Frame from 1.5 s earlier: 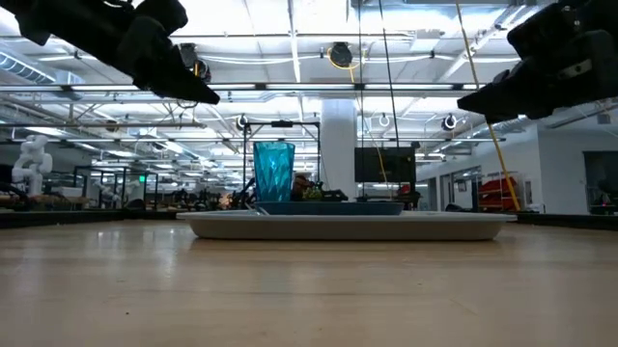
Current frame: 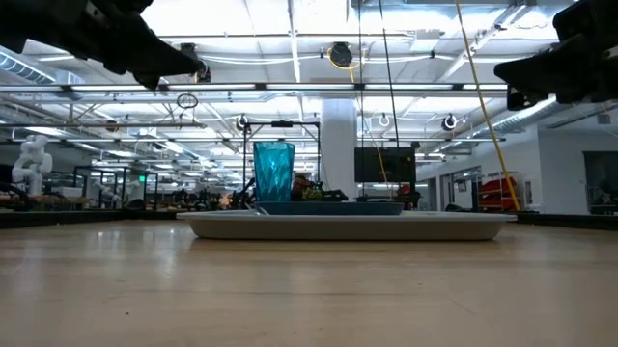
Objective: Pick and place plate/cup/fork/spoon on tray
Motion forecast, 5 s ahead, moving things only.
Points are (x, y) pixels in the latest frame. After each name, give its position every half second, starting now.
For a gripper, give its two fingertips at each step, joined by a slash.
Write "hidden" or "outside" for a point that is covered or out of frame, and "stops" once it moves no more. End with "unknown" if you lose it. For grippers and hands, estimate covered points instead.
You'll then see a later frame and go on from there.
robot's left gripper: (198, 68)/(197, 67) (187, 67)/(186, 66) (167, 53)/(167, 53) (166, 63)/(165, 62) (160, 78)/(159, 78) (155, 76)/(154, 75) (153, 77)/(152, 76) (150, 84)/(149, 84) (152, 96)/(151, 96) stops

